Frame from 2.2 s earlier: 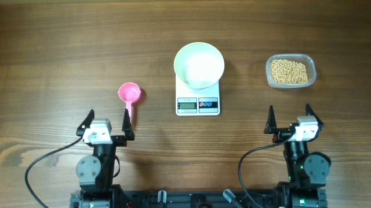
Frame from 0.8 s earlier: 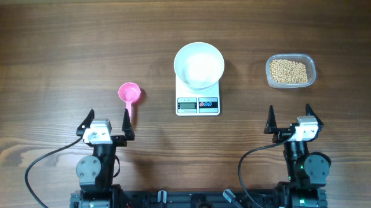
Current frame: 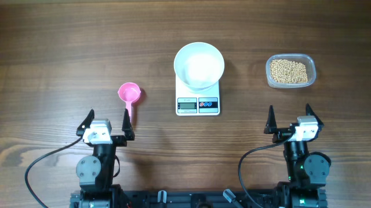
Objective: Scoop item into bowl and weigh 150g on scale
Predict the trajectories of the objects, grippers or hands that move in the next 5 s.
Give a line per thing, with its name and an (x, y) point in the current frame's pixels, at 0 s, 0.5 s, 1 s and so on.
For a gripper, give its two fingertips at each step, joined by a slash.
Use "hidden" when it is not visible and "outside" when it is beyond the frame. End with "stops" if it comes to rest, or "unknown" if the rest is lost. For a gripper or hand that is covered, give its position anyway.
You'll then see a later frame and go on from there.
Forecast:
left gripper: (92, 109)/(126, 109) (92, 109)/(126, 109) (92, 109)/(126, 109) (92, 109)/(126, 109) (92, 109)/(126, 109) (92, 109)/(126, 109) (94, 108)/(129, 109) (105, 101)/(139, 111) (105, 103)/(136, 113) (117, 104)/(123, 118) (129, 105)/(109, 122)

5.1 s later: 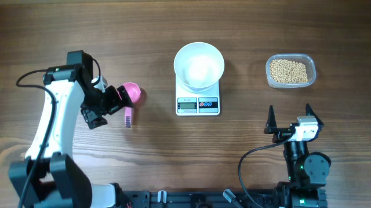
pink plastic scoop: (129, 99) (129, 99) (129, 99) (129, 99) (129, 99) (129, 99) (129, 99) (128, 99) (126, 98) (127, 94) (122, 83)
left gripper: (131, 105)/(107, 122) (130, 101)/(106, 118) (128, 98)/(106, 113) (131, 101)/(113, 112) (133, 104)/(120, 112) (135, 107)/(125, 112) (134, 108)/(128, 112) (133, 108)/(130, 110) (134, 107)/(131, 109) (136, 101)/(134, 103) (131, 88)/(130, 90)

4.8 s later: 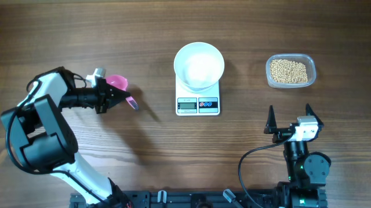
pink plastic scoop: (121, 88) (125, 75) (126, 65) (93, 8) (110, 1) (147, 2) (167, 6) (178, 4) (186, 2) (193, 1) (195, 1)
left gripper: (130, 94)/(129, 95) (134, 79)/(133, 81) (139, 73)/(137, 75) (112, 17)/(111, 20) (122, 6)/(121, 9) (150, 0)/(148, 1) (175, 3)/(174, 6) (184, 2)/(182, 3) (186, 0)/(184, 0) (189, 0)/(187, 0) (185, 0)/(184, 0)
right gripper: (271, 105)/(307, 103) (267, 106)/(302, 102) (285, 112)/(303, 98) (344, 120)/(370, 97) (319, 28)/(327, 24) (270, 35)/(272, 29) (260, 52)/(255, 40) (250, 38)/(246, 21) (227, 22)/(229, 6) (196, 13)/(202, 0) (195, 10)/(198, 0)

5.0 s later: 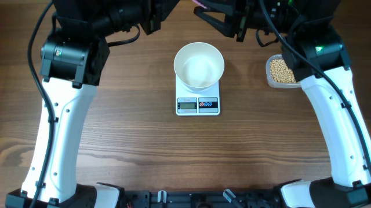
pink plastic scoop: (195, 1) (196, 0) (197, 0) (198, 0) (198, 0) (198, 0) (199, 0) (200, 0) hidden hidden (274, 16)
left gripper: (185, 0)/(184, 0) (184, 0)/(183, 0) (184, 0)/(183, 0) (185, 0)/(184, 0) (184, 0)/(183, 0) (184, 0)/(183, 0) (185, 0)/(184, 0) (185, 0)/(184, 0) (184, 0)/(183, 5) (182, 0)/(180, 14) (183, 17)/(188, 22)
right gripper: (195, 10)/(198, 0) (194, 7)/(198, 0) (195, 5)/(199, 0) (195, 2)/(200, 0) (195, 2)/(200, 0) (195, 1)/(199, 0) (196, 1)/(199, 0) (196, 0)/(198, 0) (212, 0)/(214, 0) (238, 0)/(240, 0) (282, 29)/(284, 25)

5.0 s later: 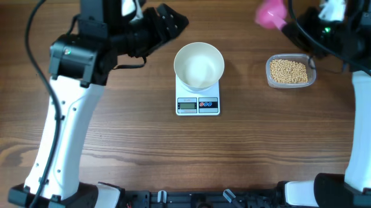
pink plastic scoop: (274, 16) (320, 59) (323, 43) (325, 36) (325, 31) (326, 24) (312, 29) stops
left gripper: (183, 17)/(188, 22) (181, 51)/(185, 56) (197, 78)/(200, 85) (204, 97)/(206, 103) (207, 104)/(208, 107) (211, 106)/(212, 107) stops
right gripper: (282, 29)/(284, 25) (318, 61)/(319, 59) (323, 49)/(325, 47) (325, 44)/(327, 42) (325, 40)/(327, 38) (326, 34)/(328, 32) (314, 37)/(316, 35) stops

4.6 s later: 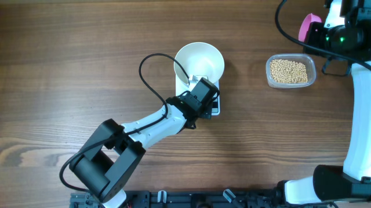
pink plastic scoop: (312, 29) (312, 29) (312, 29) (310, 33) (310, 34) (309, 34) (308, 34) (306, 26) (304, 19) (309, 15) (314, 11)
left gripper: (209, 104)/(210, 106) (210, 104)/(211, 105) (210, 103)/(211, 105) (210, 103)/(211, 105) (209, 103)/(210, 105) (209, 103)/(210, 105) (201, 104)/(202, 106) (164, 105)/(166, 108) (128, 106)/(130, 111) (130, 109)/(133, 113) (133, 111)/(135, 115)
right gripper: (314, 37)/(316, 35) (314, 37)/(316, 36) (314, 38)/(316, 36) (312, 41)/(314, 39) (311, 41)/(314, 40) (311, 42)/(313, 40) (310, 42)/(313, 40) (309, 36)/(311, 34) (308, 30)/(310, 28) (313, 26)/(315, 24) (317, 21)/(320, 19)

